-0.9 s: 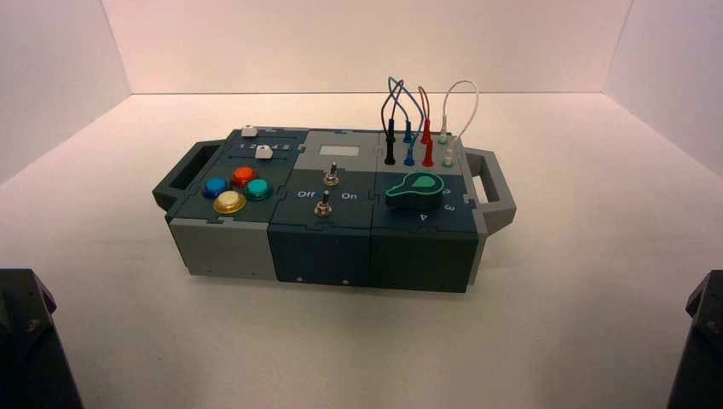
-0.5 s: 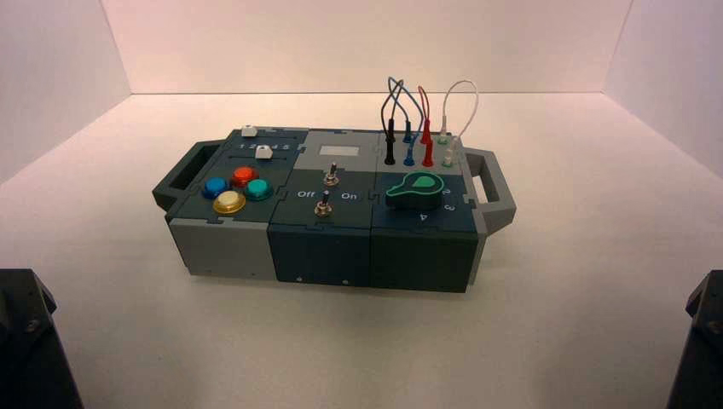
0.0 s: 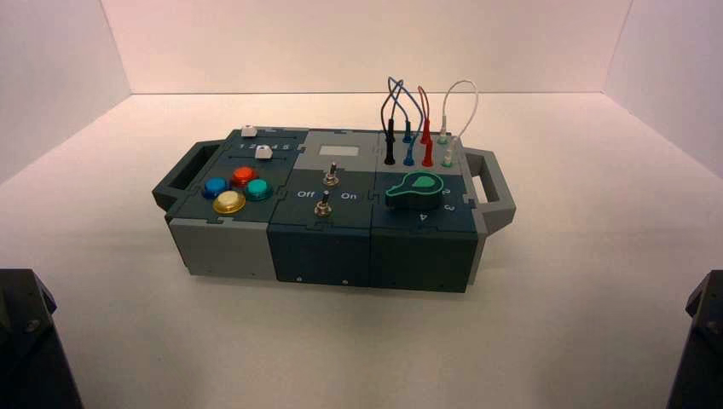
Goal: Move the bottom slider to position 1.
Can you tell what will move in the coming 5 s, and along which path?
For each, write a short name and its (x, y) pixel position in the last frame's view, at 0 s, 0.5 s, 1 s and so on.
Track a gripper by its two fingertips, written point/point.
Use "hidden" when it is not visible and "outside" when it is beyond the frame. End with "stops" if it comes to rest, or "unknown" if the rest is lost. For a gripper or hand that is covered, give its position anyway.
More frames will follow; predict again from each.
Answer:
white slider knob: (263, 151) (263, 151) (263, 151) (263, 151) (263, 151) (263, 151) (263, 151) (263, 151) (256, 150) (246, 150) (239, 150)
robot's left gripper: outside outside (169, 13)/(169, 13) (202, 61)/(202, 61) (251, 90)/(252, 90) (268, 128)/(268, 128) (276, 143)/(276, 143) (281, 149)/(282, 149) (275, 147)/(275, 147) (261, 147)/(262, 147) (245, 152)/(245, 152)
robot's right gripper: outside outside outside (421, 40)/(421, 40) (398, 44)/(398, 44) (377, 77)/(377, 77) stops

